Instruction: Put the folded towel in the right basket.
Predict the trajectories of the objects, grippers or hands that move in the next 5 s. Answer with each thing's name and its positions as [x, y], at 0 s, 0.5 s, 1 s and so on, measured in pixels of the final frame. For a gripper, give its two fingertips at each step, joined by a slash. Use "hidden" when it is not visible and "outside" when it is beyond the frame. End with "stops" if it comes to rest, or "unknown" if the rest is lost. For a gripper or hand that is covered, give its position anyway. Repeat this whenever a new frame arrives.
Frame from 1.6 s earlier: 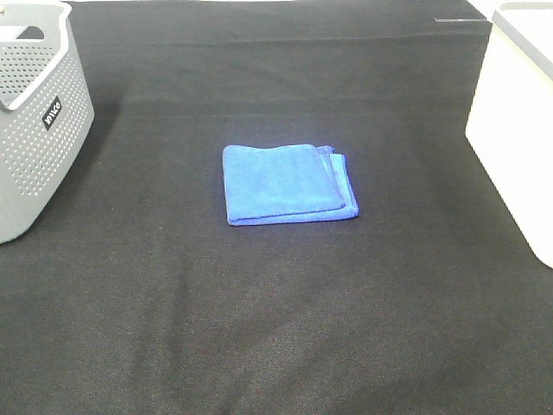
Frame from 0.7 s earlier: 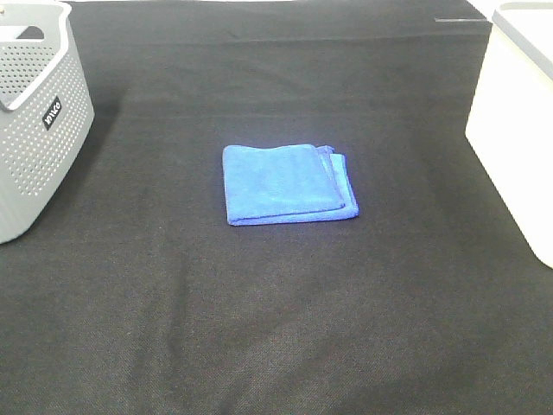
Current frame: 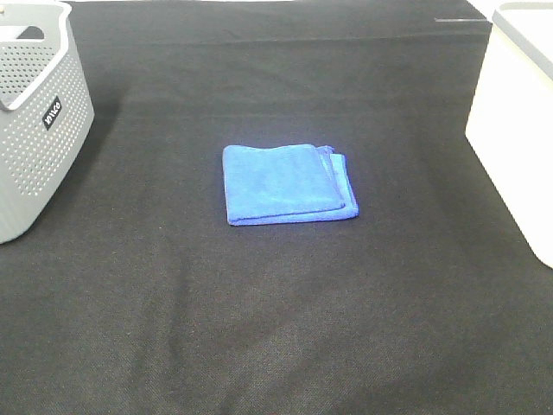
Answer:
folded blue towel: [289, 184] [289, 184] [289, 184] [289, 184] [289, 184] [289, 184] [289, 184] [289, 184] [289, 184] [281, 184] [270, 184]
black robot gripper: outside outside outside outside outside outside outside [350, 83]/[417, 111] [326, 154]/[380, 177] [289, 165]/[342, 186] [256, 176]/[290, 188]

